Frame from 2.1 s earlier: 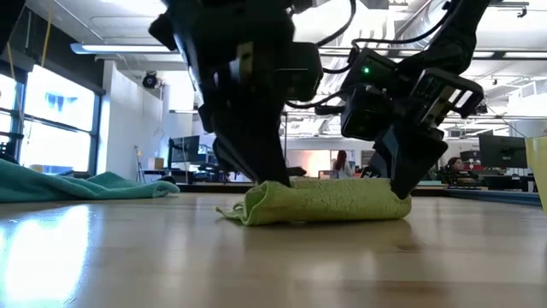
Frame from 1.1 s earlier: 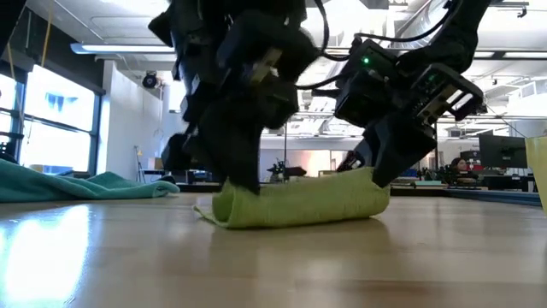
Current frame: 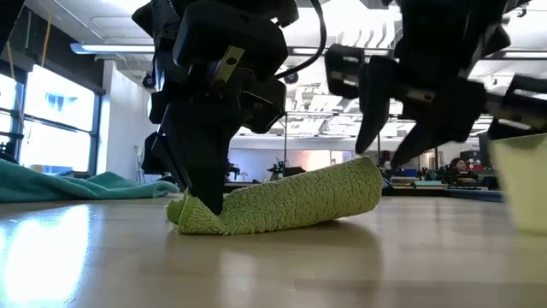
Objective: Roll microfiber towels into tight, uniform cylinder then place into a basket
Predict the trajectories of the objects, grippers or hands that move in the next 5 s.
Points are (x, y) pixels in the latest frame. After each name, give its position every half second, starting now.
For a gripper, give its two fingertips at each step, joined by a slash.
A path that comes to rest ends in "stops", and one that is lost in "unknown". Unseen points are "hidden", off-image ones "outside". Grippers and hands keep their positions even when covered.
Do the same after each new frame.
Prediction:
lime green towel: (280, 201) (273, 206) (279, 203) (278, 204) (277, 205) (275, 206) (280, 204) (287, 203) (291, 198) (307, 194) (309, 195)
pale yellow plastic basket: (523, 182) (503, 181) (529, 180) (533, 177) (537, 174) stops
robot's left gripper: (209, 236)/(210, 236) (210, 236)/(210, 236) (210, 236)/(210, 236) (210, 236)/(210, 236) (211, 236)/(211, 236) (211, 235)/(211, 235) (232, 227)/(232, 227) (240, 223)/(240, 223) (240, 198)/(245, 195) (256, 144)/(258, 143) (272, 181)/(273, 187)
robot's right gripper: (388, 162)/(359, 151) (359, 191)/(335, 178) (421, 210)/(395, 202) (462, 108)/(434, 110) (351, 97)/(330, 100) (340, 184)/(322, 180) (332, 204)/(319, 198) (348, 216)/(329, 209) (341, 215)/(340, 214) (353, 201)/(352, 202) (354, 200)/(353, 201)

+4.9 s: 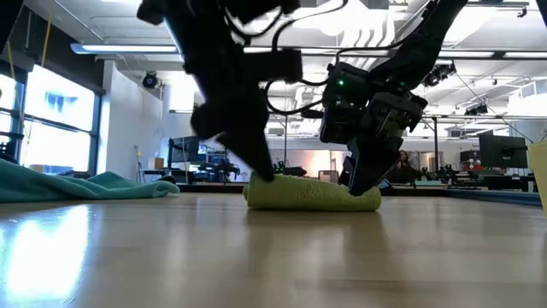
lime green towel: (309, 194) (309, 197) (301, 194) (294, 196) (291, 197) (290, 191) (302, 189) (307, 193) stops
robot's left gripper: (274, 170)/(275, 175) (258, 207)/(259, 208) (253, 205)/(253, 205) (249, 206)/(249, 206) (246, 200)/(247, 199) (231, 181)/(232, 178) (274, 156)/(274, 158) (275, 183)/(277, 188) (265, 210)/(267, 211) stops
robot's right gripper: (354, 201)/(354, 201) (354, 197)/(351, 200) (351, 163)/(335, 162) (341, 191)/(324, 182) (340, 212)/(326, 204) (334, 207)/(333, 207) (345, 201)/(344, 201) (346, 200)/(346, 201) (345, 191)/(341, 195) (346, 153)/(337, 153) (341, 185)/(330, 178)

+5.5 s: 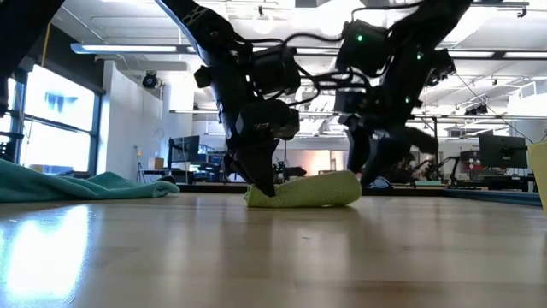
lime green towel: (305, 191) (305, 191) (305, 192) (302, 195) (295, 192) (301, 192) (309, 192) (338, 157) (423, 102) (500, 107) hidden
robot's left gripper: (263, 210)/(264, 209) (264, 210)/(265, 209) (264, 210)/(265, 209) (265, 209)/(266, 209) (263, 191)/(264, 190) (250, 186)/(251, 185) (243, 183)/(245, 184) (220, 167)/(225, 170) (235, 156)/(241, 160) (243, 149)/(250, 152) (252, 144)/(259, 147)
robot's right gripper: (361, 185)/(349, 177) (356, 169)/(342, 164) (336, 174)/(324, 168) (331, 198)/(321, 191) (330, 216)/(324, 211) (325, 213)/(324, 212) (329, 214)/(328, 214) (360, 163)/(360, 163) (434, 88)/(434, 89) outside outside

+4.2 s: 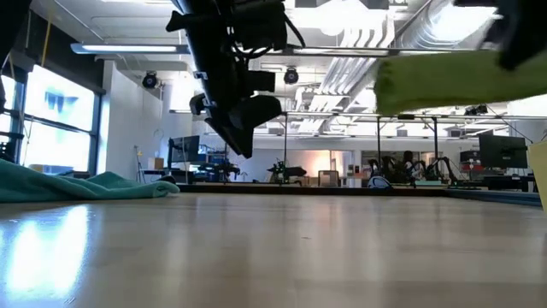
lime green towel: (468, 81) (520, 124) hidden hidden hidden hidden hidden hidden hidden hidden hidden
pale yellow plastic basket: (540, 171) (543, 171) hidden (478, 183) (482, 183) (480, 183) (475, 183) (469, 183) stops
robot's left gripper: (241, 153)/(248, 156) (246, 147)/(253, 150) (254, 141)/(261, 144) (257, 139)/(265, 142) (257, 139)/(265, 142) (258, 140)/(265, 143) (258, 140)/(265, 143) (258, 140)/(265, 143) (259, 140)/(267, 142) (270, 137)/(279, 138) (260, 141)/(268, 143)
robot's right gripper: (495, 71)/(494, 72) outside outside outside outside outside outside (519, 164)/(530, 168) outside (453, 141)/(465, 141) (387, 151)/(399, 153)

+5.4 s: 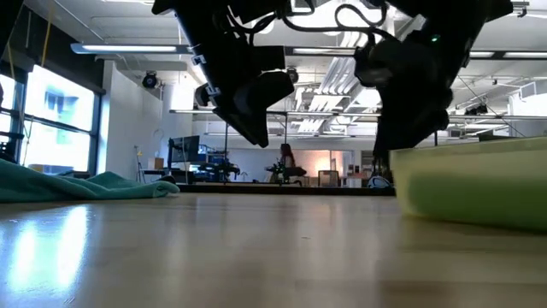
teal towel: (73, 186) (73, 186) (73, 186) (73, 186) (73, 186) (73, 186) (73, 186) (73, 186) (103, 188) (236, 195) (237, 195)
pale yellow plastic basket: (473, 183) (523, 181) (524, 181) (524, 182) (526, 182) (531, 182) stops
robot's left gripper: (257, 142)/(265, 144) (257, 141)/(264, 144) (257, 142)/(264, 144) (258, 141)/(265, 144) (258, 142)/(265, 144) (232, 148)/(239, 152) (159, 152)/(167, 159) (113, 185)/(119, 191) (152, 200)/(155, 201) (282, 180)/(283, 180) (313, 153)/(313, 152)
robot's right gripper: (377, 157)/(384, 163) outside outside (506, 113)/(480, 131) outside outside/(508, 116) (376, 129)/(369, 124) (379, 140)/(373, 133) (384, 142)/(375, 134) (388, 144)/(378, 135) (379, 170)/(372, 166)

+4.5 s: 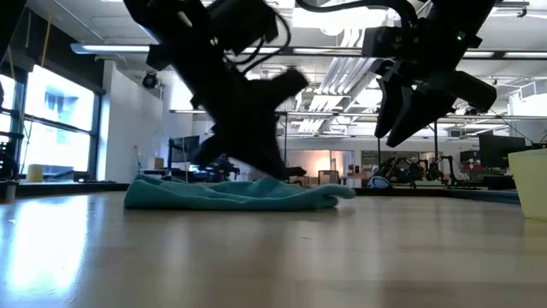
teal towel: (236, 195) (237, 195) (238, 195) (238, 195) (238, 195) (243, 194) (262, 192) (273, 187) (282, 177) (285, 175) (286, 173)
robot's left gripper: (282, 180)/(283, 180) (313, 153)/(313, 152) (297, 168)/(298, 167) (298, 167)/(299, 166) (298, 165)/(298, 164) (297, 164)/(298, 164) (305, 147)/(306, 147) (339, 116)/(343, 113) (338, 121)/(340, 117) (316, 145)/(317, 140) (264, 180)/(267, 184)
robot's right gripper: (388, 144)/(378, 135) (379, 170)/(372, 166) (346, 173)/(341, 174) (341, 178)/(337, 179) (342, 193)/(338, 195) (342, 194)/(342, 195) (366, 165)/(366, 165) (366, 151)/(366, 151) (349, 109)/(349, 109) stops

